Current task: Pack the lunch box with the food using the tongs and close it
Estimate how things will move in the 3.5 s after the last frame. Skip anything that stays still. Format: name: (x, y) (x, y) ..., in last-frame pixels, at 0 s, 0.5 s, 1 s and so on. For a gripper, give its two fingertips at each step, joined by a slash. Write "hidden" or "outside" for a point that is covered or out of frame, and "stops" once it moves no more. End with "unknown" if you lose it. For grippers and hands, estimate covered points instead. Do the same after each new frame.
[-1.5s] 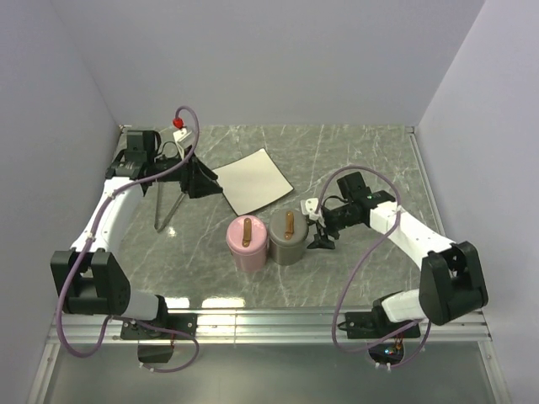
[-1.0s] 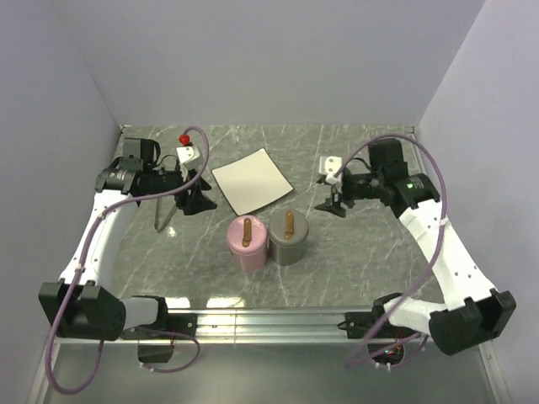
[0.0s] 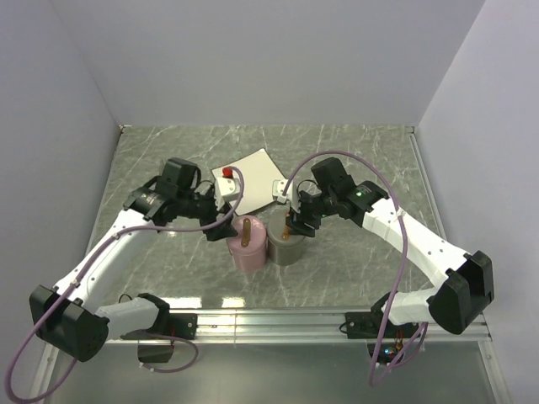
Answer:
robot's left gripper: (232, 212)/(237, 233) (236, 213)/(243, 234) (237, 211)/(243, 232) (241, 216)/(246, 238) (240, 222)/(246, 245) (220, 156)/(240, 180) (190, 158)/(215, 164) (182, 188)/(208, 194)
robot's right gripper: (288, 233)/(289, 214) (289, 234)/(290, 217) (291, 239)/(291, 224) (291, 237)/(292, 223) (293, 240)/(295, 222) (308, 187)/(324, 162) (343, 176)/(369, 172) (344, 194)/(370, 194)

